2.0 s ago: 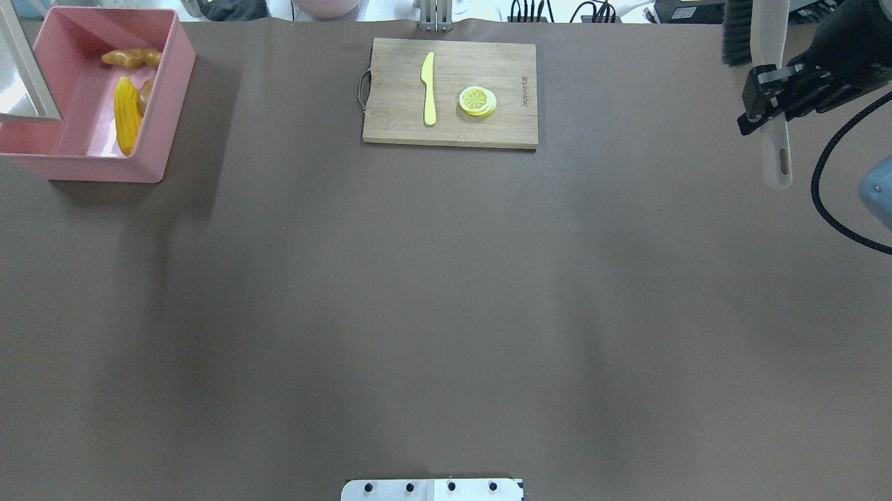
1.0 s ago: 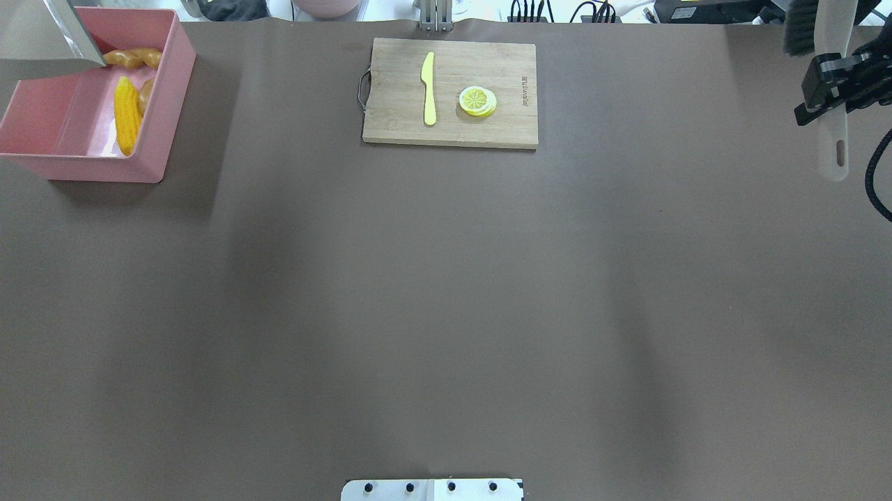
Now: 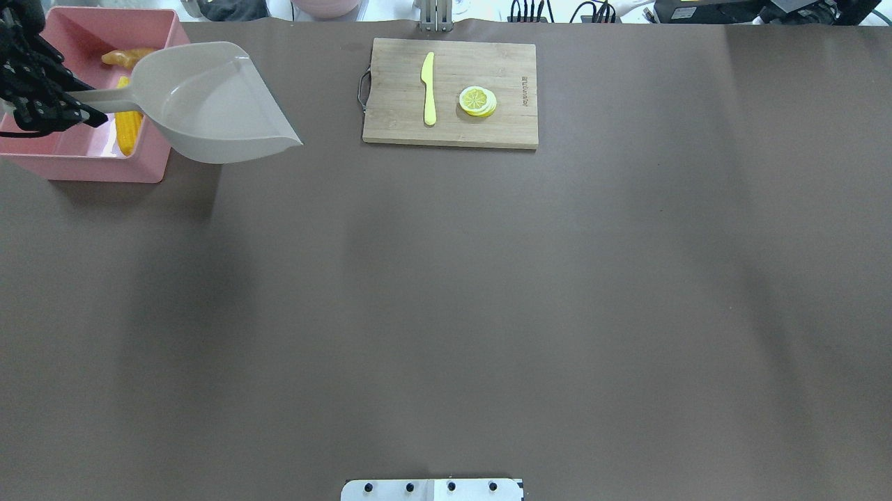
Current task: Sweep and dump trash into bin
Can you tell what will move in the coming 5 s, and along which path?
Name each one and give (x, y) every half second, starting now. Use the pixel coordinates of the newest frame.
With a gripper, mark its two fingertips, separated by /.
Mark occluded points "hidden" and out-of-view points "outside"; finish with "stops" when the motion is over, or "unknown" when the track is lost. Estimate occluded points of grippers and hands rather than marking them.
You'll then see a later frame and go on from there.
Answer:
white plastic dustpan: (206, 104) (230, 126) (243, 134) (243, 137) (247, 142) (251, 139) (249, 140) (248, 141) (247, 142) (248, 141) (264, 161)
white hand brush with dark bristles: hidden hidden hidden (842, 163) (818, 177) (832, 212) (829, 226) (827, 240) (827, 253) (834, 265) (835, 267)
robot's left gripper: (97, 102)/(103, 123) (140, 131)/(143, 152) (146, 129)/(149, 150) (151, 129)/(151, 150) (161, 127)/(159, 147) (166, 123)/(164, 144) (165, 123)/(163, 144) (164, 126)/(162, 146) (164, 126)/(162, 146) (163, 125)/(161, 145) (179, 139)/(177, 159)
robot's right gripper: outside outside outside (830, 230)/(846, 230) (814, 239)/(831, 239) (841, 275)/(858, 273) (866, 304)/(881, 302) (854, 303)/(869, 301) (850, 301)/(869, 298) (848, 288)/outside outside

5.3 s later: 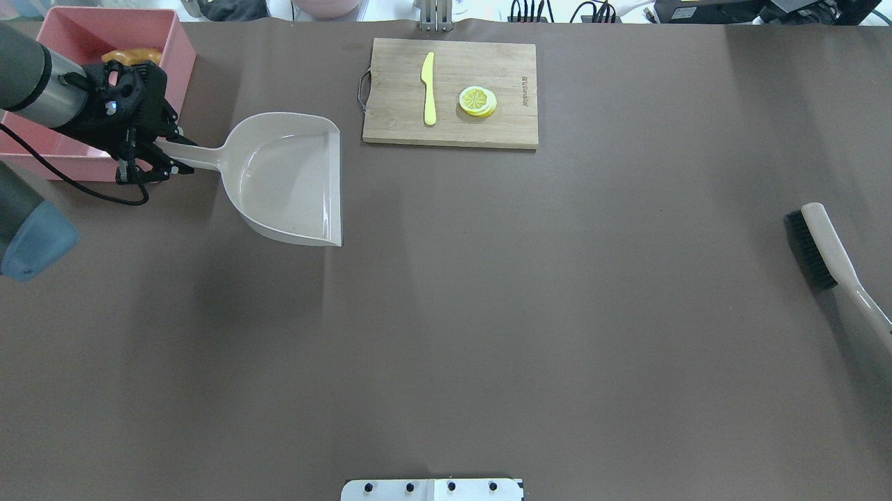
white plastic dustpan: (276, 175) (272, 202) (272, 224) (271, 231) stops
robot's left gripper: (197, 155)/(194, 175) (200, 178)/(196, 198) (200, 204)/(196, 224) (204, 207)/(200, 226) (200, 189)/(189, 238) (187, 186)/(176, 242) (105, 145)/(101, 203) outside outside outside outside

